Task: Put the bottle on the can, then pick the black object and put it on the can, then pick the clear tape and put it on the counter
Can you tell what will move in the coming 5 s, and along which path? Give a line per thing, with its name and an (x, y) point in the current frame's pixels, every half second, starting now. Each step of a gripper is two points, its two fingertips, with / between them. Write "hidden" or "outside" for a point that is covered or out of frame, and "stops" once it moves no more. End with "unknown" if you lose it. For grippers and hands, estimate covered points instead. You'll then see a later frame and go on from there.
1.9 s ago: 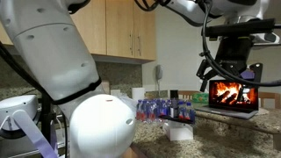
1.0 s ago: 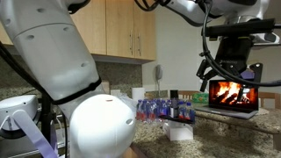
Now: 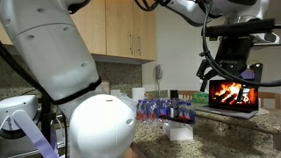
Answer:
gripper: (237, 101)/(204, 93) (237, 101)/(204, 93) (237, 101)/(204, 93) (237, 101)/(204, 93) (237, 101)/(204, 93) (237, 101)/(204, 93) (237, 101)/(204, 93) (213, 89)/(189, 85) (186, 82)/(172, 81) (178, 85)/(167, 85) (178, 77)/(169, 78)

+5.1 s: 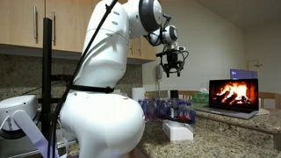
gripper: (179, 76)/(169, 77) (181, 80)/(171, 80) (179, 85)/(171, 85) (176, 86)/(169, 86) (176, 89)/(169, 88) (177, 90)/(170, 90) (177, 92)/(170, 92) (177, 93)/(171, 92) (177, 93)/(170, 93) (177, 94)/(171, 93) (175, 95)/(171, 95)

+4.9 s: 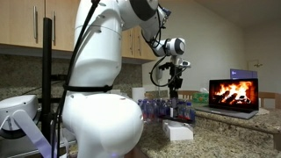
black spray can: (174, 104) (174, 98) (173, 92) (200, 93) (222, 112) (232, 123) (238, 127) (238, 126) (237, 127) (234, 129) (230, 132)
gripper: (175, 95)/(171, 95) (175, 94)/(171, 94) (174, 83)/(170, 83) (202, 82)/(197, 82) (229, 101)/(219, 99) (238, 111)/(227, 109) (242, 116)/(231, 114) (243, 114)/(232, 112) (241, 116)/(230, 114) (239, 116)/(228, 114) (235, 120)/(224, 117)

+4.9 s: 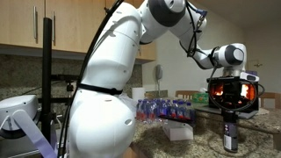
gripper: (235, 120)/(224, 117) (235, 122)/(224, 119) (235, 124)/(224, 121) (235, 123)/(223, 120) (239, 120)/(220, 116) (235, 105)/(216, 104) (203, 89)/(187, 89) (186, 95)/(172, 94) (188, 94)/(174, 94) (188, 95)/(174, 95) (193, 94)/(178, 96)

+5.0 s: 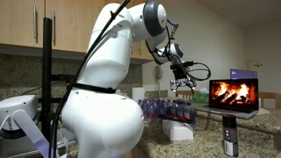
gripper: (193, 94)/(178, 96) (191, 98)/(178, 101) (182, 103)/(172, 108) (184, 98)/(174, 103) (183, 97)/(173, 102) (173, 105)/(164, 110) (173, 109)/(165, 114) (172, 115)/(165, 120) (173, 115)/(167, 120) (171, 117)/(166, 120) (169, 119)/(167, 121)

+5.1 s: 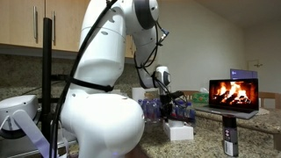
flat black object: (177, 118) (177, 117) (177, 108) (180, 99) (191, 99) (197, 98) (209, 96) (223, 94) (232, 94) (231, 97) (231, 101)
gripper: (169, 119)/(167, 121) (169, 119)/(167, 121) (168, 111)/(166, 113) (171, 103)/(169, 104) (184, 103)/(181, 105) (188, 101)/(184, 104) (191, 101)/(187, 103) (209, 96)/(204, 98) (218, 96)/(212, 99) (215, 99)/(209, 101) (216, 104)/(211, 104)

